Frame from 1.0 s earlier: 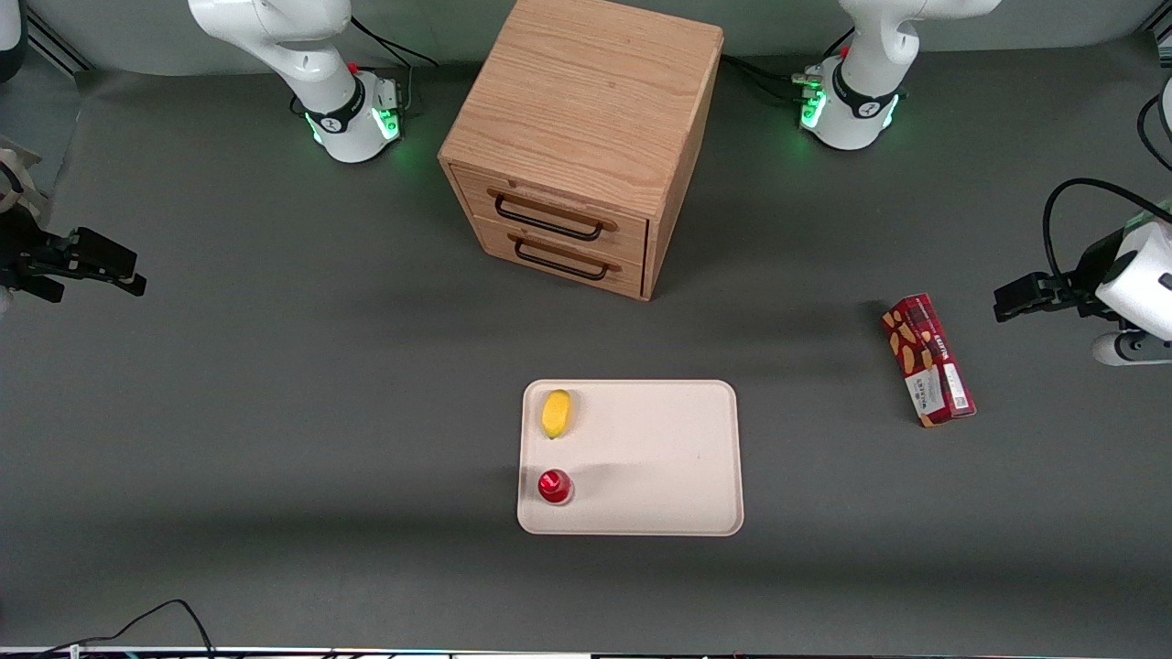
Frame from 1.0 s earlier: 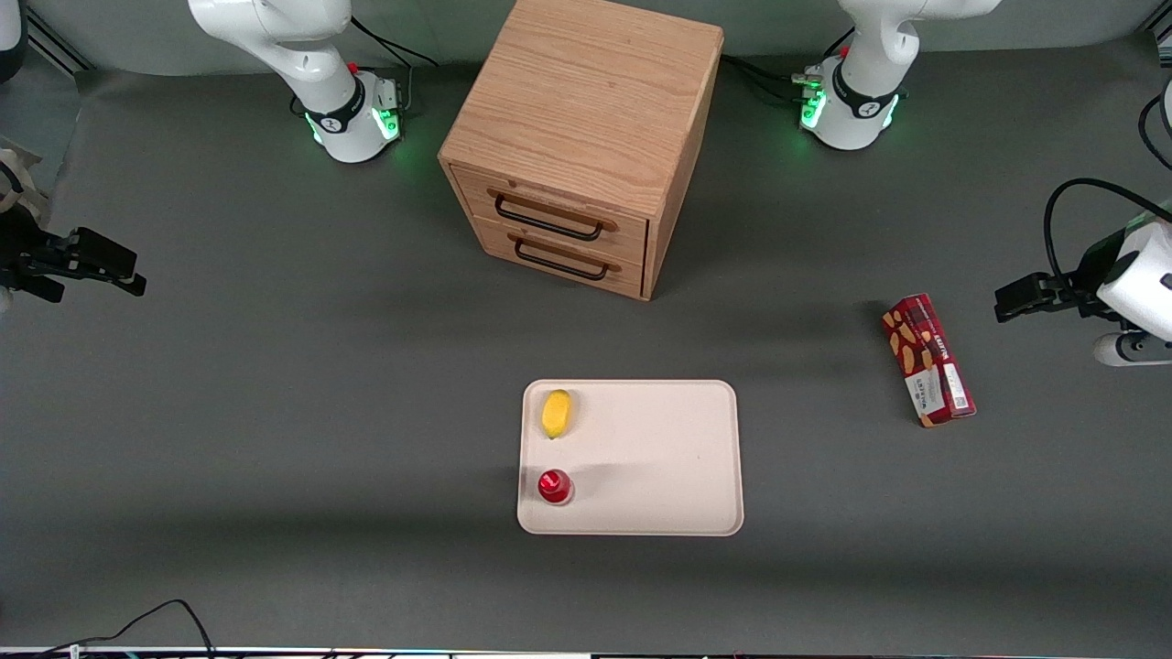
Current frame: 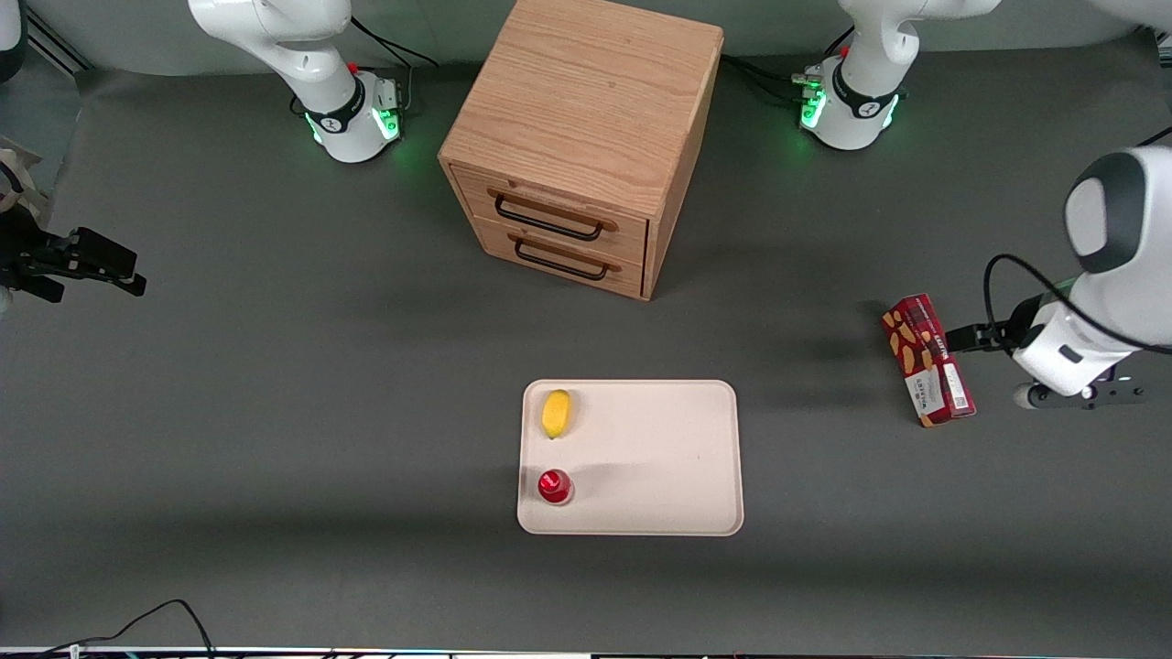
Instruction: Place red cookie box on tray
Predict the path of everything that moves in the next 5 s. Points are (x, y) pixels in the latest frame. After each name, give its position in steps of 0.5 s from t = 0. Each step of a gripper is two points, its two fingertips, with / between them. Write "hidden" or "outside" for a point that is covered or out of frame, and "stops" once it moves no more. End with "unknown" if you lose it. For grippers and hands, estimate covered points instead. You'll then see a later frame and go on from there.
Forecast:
red cookie box: (928, 361) (928, 361) (927, 361) (939, 353) (996, 315) (951, 323) (840, 359) (729, 396) (702, 422) (689, 445) (689, 445)
gripper: (954, 346)/(1018, 341) (928, 369)/(982, 362) (906, 381)/(952, 375) (925, 384)/(937, 383) (977, 351)/(989, 350) (1042, 309)/(1057, 308) (856, 350)/(869, 347) (732, 417)/(743, 413) (689, 455)/(698, 451) (693, 464)/(702, 460) (686, 471)/(723, 454)

